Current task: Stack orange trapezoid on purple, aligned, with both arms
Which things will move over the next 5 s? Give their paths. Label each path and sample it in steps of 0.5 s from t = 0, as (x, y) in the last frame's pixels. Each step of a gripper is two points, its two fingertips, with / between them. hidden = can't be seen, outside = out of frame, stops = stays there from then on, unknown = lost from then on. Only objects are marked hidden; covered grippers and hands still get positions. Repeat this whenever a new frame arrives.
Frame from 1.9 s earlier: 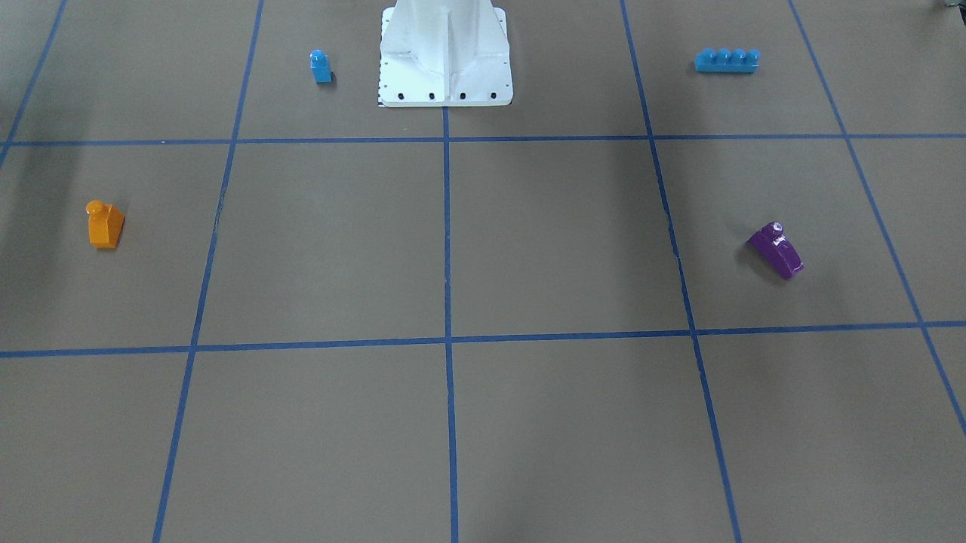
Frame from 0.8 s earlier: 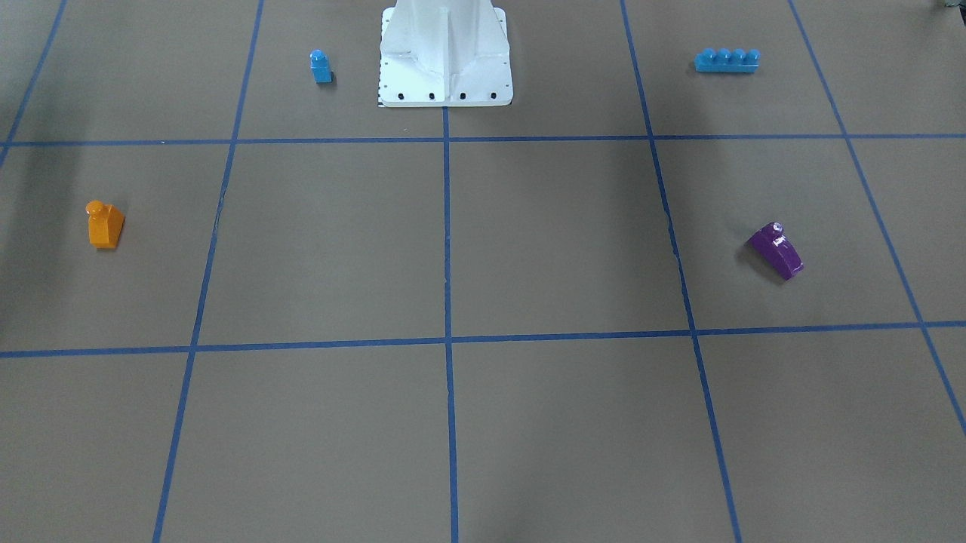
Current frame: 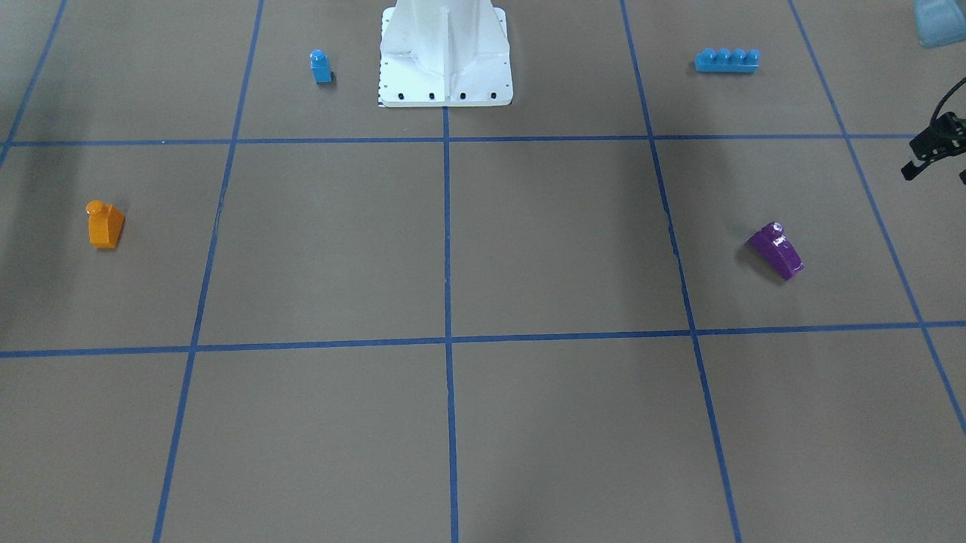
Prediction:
purple trapezoid block: (776, 250) (776, 250) (776, 250) (776, 252) (777, 254) (749, 251) (663, 250) (560, 250) (456, 250) stops
robot's left gripper: (933, 186)/(884, 185) (861, 194)/(818, 205) (818, 220)/(775, 230) (803, 235)/(760, 247) (785, 239)/(752, 249) (758, 241)/(741, 244) (643, 237)/(625, 235) (517, 222)/(498, 219) (461, 240)/(443, 238) (457, 242)/(438, 241) (466, 241)/(431, 238)

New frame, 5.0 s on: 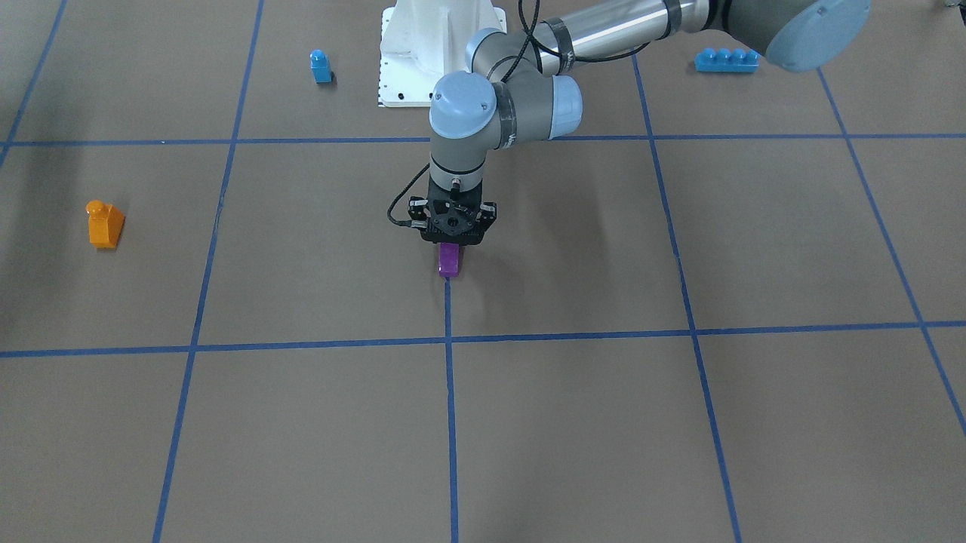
orange trapezoid block: (104, 225) (104, 225) (104, 225) (104, 225) (104, 225) (104, 225) (104, 225) (117, 226) (154, 230) (190, 234) (245, 235)
robot's left gripper: (464, 242)/(432, 239) (489, 232)/(437, 228) (614, 188)/(555, 175) (806, 188)/(743, 165) (856, 184)/(791, 161) (855, 184)/(790, 160) (850, 183)/(787, 160) (850, 184)/(786, 161) (847, 184)/(784, 160) stops
robot's right gripper: outside outside outside (56, 198)/outside (91, 208)/(34, 212) (110, 214)/(59, 216) (115, 216)/(72, 217) (119, 216)/(88, 218) (130, 218)/(110, 220) (190, 222)/(171, 228) (247, 230)/(227, 236)

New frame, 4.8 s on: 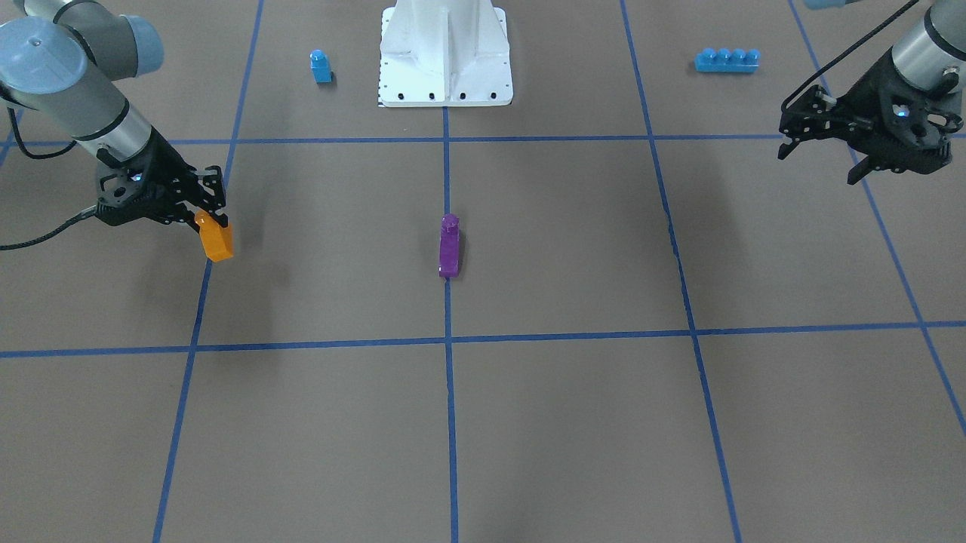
orange trapezoid block: (214, 237) (308, 230) (386, 226) (432, 226) (447, 225) stops
robot's right gripper: (225, 226)/(206, 232) (309, 225)/(289, 230) (407, 216)/(387, 218) (458, 219)/(438, 220) stops

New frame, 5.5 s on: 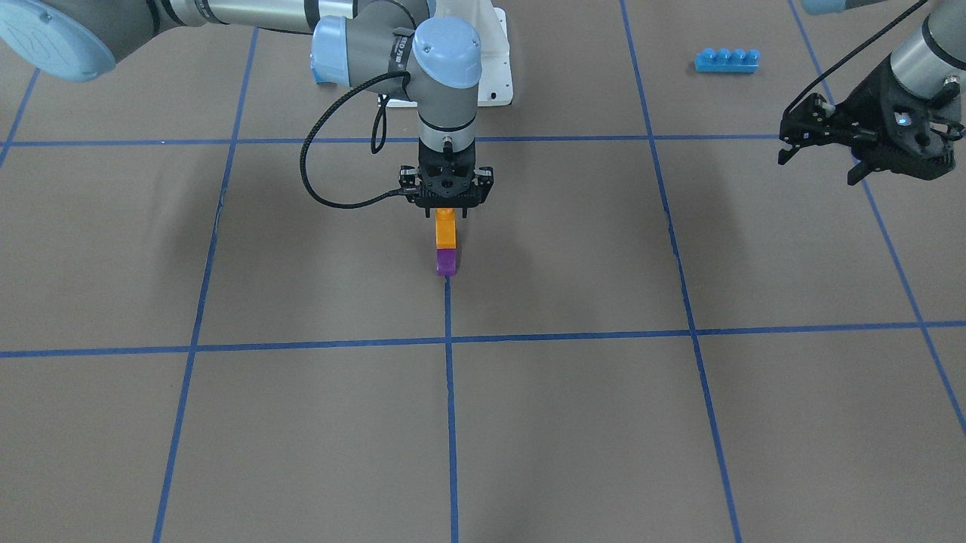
robot's left gripper: (845, 181)/(781, 162) (846, 181)/(783, 162) (862, 178)/(800, 163) (912, 178)/(851, 168) outside/(937, 151) outside/(959, 132) outside outside stops
robot's right gripper: (463, 218)/(428, 217) (469, 219)/(416, 218) (427, 246)/(368, 245) (274, 270)/(209, 278) (31, 274)/outside outside outside outside outside stops

